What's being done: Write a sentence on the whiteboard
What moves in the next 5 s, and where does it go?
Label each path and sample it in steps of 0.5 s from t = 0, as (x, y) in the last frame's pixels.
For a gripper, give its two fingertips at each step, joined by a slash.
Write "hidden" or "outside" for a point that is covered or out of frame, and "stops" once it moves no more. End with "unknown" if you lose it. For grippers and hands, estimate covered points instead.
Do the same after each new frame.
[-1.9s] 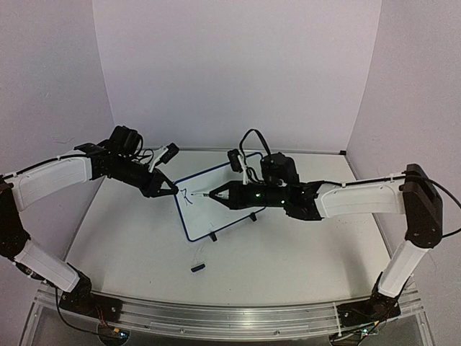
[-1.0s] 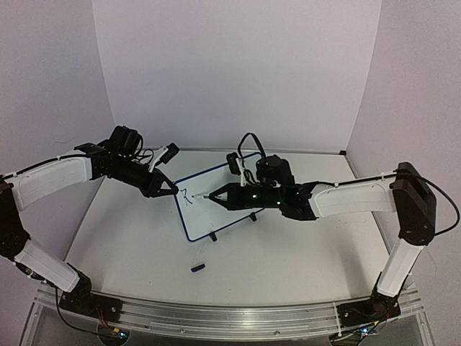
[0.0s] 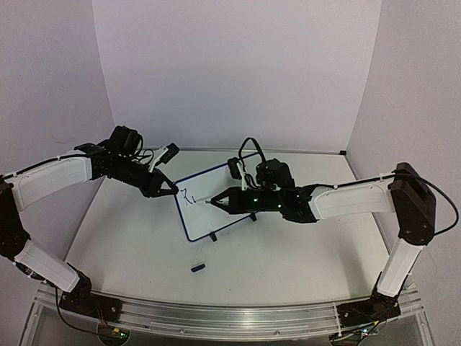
white marker pen: (212, 202) (211, 196) (208, 192) (208, 192) (209, 192) (212, 191) (215, 191) (216, 192) (214, 197) (217, 199) (219, 200)
right gripper: (211, 200)/(211, 203) (211, 194)/(211, 198) (208, 190)/(208, 193) (208, 190)/(208, 193) (209, 190)/(209, 193) (212, 189)/(212, 193) (215, 189)/(215, 193) (215, 190)/(215, 194) (214, 194)/(214, 198) (216, 197)/(216, 201) (218, 197)/(218, 201)

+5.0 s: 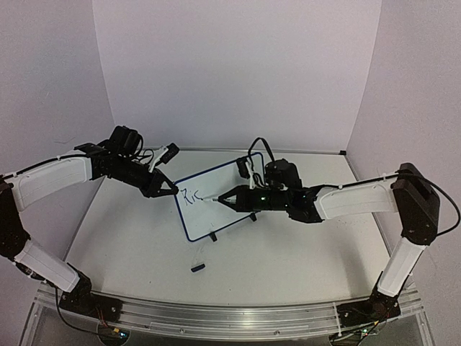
white marker pen: (219, 200) (214, 202) (218, 199) (220, 197) (222, 194) (223, 194) (224, 193) (223, 189) (221, 192) (223, 197) (227, 194)
right gripper: (218, 197)/(218, 201) (213, 200)/(213, 204) (218, 197)/(218, 201) (220, 194)/(220, 198) (222, 192)/(222, 196) (223, 192)/(223, 195) (224, 191)/(224, 195) (223, 187)/(223, 190) (220, 189)/(220, 193) (222, 195)/(222, 199) (226, 192)/(226, 196)

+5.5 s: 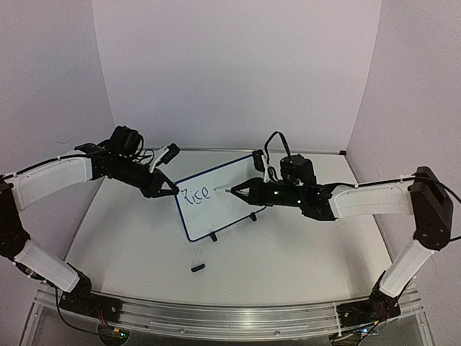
white marker pen: (231, 190) (232, 192) (231, 195) (231, 195) (231, 198) (241, 188) (254, 177) (245, 184) (241, 185) (238, 184) (238, 186)
right gripper: (231, 188)/(231, 192) (231, 190)/(231, 194) (231, 193)/(231, 197) (230, 193)/(230, 197) (230, 196)/(230, 199) (241, 186)/(241, 190) (254, 174)/(254, 178) (244, 182)/(244, 186) (241, 182)/(241, 186) (238, 181)/(238, 185) (237, 184)/(237, 188)

